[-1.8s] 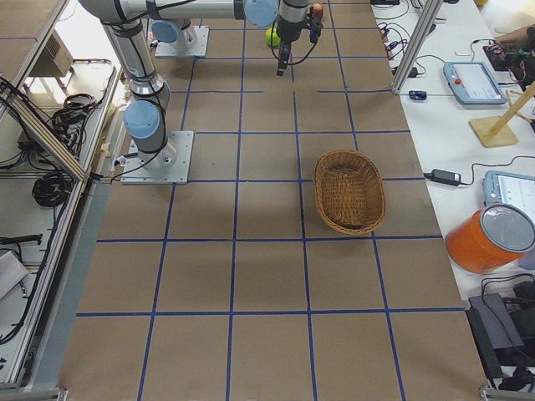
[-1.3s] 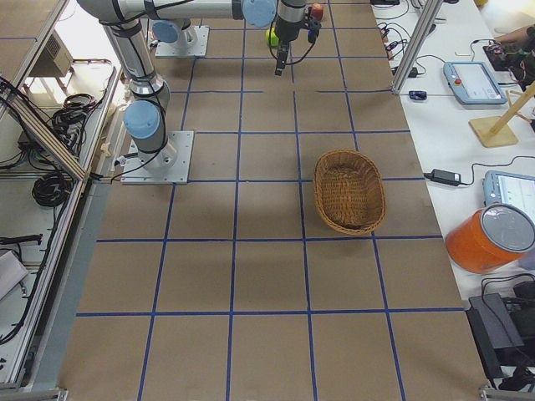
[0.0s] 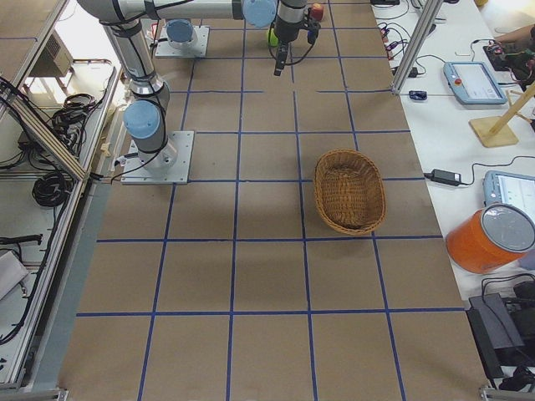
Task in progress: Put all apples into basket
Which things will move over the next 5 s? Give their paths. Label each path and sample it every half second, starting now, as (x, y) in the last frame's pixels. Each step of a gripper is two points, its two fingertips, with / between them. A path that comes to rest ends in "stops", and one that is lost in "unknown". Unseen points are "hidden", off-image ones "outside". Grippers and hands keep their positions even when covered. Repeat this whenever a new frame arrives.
green apple: (274, 37) hidden hidden hidden hidden hidden (295, 87) stops
robot's left gripper: (272, 19)/(274, 29) (271, 31)/(273, 40) (275, 32)/(277, 41) (286, 43)/(292, 51) (291, 72)/(300, 78) (288, 78)/(299, 86) (291, 45)/(300, 54) (294, 5)/(295, 16) outside/(283, 1) outside/(274, 7) (273, 6)/(271, 14)
robot's right gripper: (278, 59)/(276, 75) (280, 59)/(278, 75) (281, 61)/(279, 77) (281, 66)/(279, 83) (284, 70)/(281, 86) (295, 71)/(293, 88) (301, 79)/(300, 95) (300, 68)/(299, 83) (295, 65)/(293, 81) (294, 73)/(293, 88) (294, 81)/(293, 96)

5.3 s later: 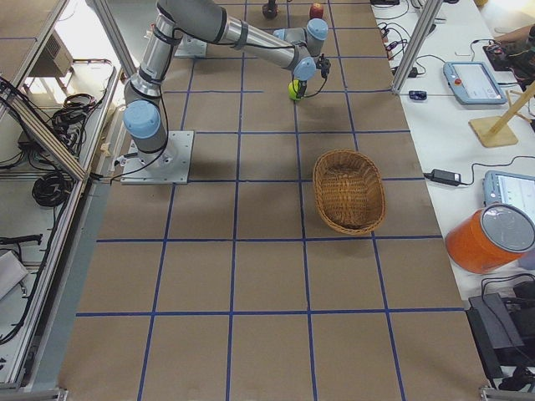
green apple: (297, 89) (315, 101) (332, 129) (346, 186) (349, 206) (352, 217) stops
dark purple apple: (270, 11) (275, 12) (280, 23) (285, 54) (288, 72) (293, 85) stops
robot's left gripper: (272, 7)/(270, 15) (274, 7)/(273, 14) (282, 19)/(284, 26) (283, 54)/(290, 61) (283, 75)/(293, 81) (288, 66)/(301, 71) (304, 27)/(312, 35) (318, 1)/(319, 10) outside/(321, 7) (317, 6)/(317, 14) (314, 8)/(314, 15)
robot's right gripper: (298, 84)/(298, 98) (314, 86)/(314, 98) (334, 124)/(337, 138) (345, 183)/(353, 199) (350, 206)/(359, 225) (346, 179)/(355, 198) (328, 115)/(331, 135) (308, 75)/(312, 91) (294, 67)/(299, 83) (289, 74)/(294, 89) (289, 78)/(295, 93)

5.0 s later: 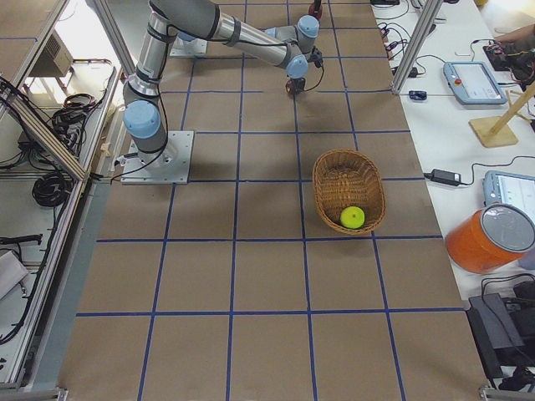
dark purple apple: (295, 85) (311, 101) (327, 117) (335, 144) (339, 174) (343, 196) stops
red apple: (315, 12) hidden hidden hidden hidden (293, 87) stops
robot's left gripper: (314, 8)/(314, 15) (305, 13)/(307, 20) (291, 41)/(295, 49) (284, 74)/(289, 83) (292, 72)/(300, 81) (291, 37)/(298, 47) outside/(281, 9) outside outside stops
robot's right gripper: (289, 78)/(295, 93) (297, 80)/(302, 92) (324, 105)/(324, 119) (338, 150)/(340, 164) (342, 182)/(345, 198) (341, 180)/(345, 199) (333, 127)/(338, 145) (315, 78)/(316, 95) (298, 72)/(295, 88) (293, 77)/(290, 92) (292, 77)/(289, 92)

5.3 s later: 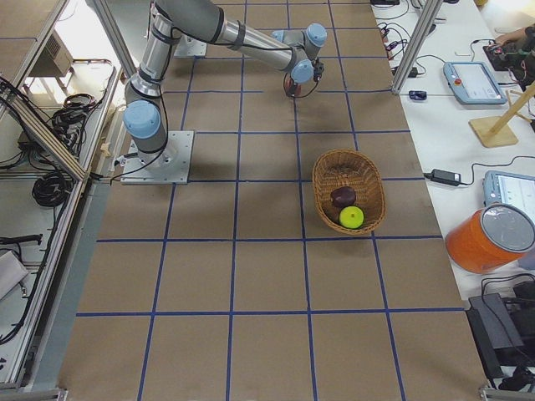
red apple: (293, 87) (296, 87) (312, 95) (329, 104) (338, 124) (342, 149) (346, 171) (348, 177) stops
robot's right gripper: (291, 79)/(288, 94) (293, 81)/(291, 94) (310, 74)/(308, 88) (328, 92)/(328, 106) (338, 132)/(341, 148) (341, 162)/(345, 178) (339, 165)/(343, 182) (337, 145)/(342, 164) (317, 84)/(323, 102) (291, 62)/(294, 79) (285, 59)/(287, 76)

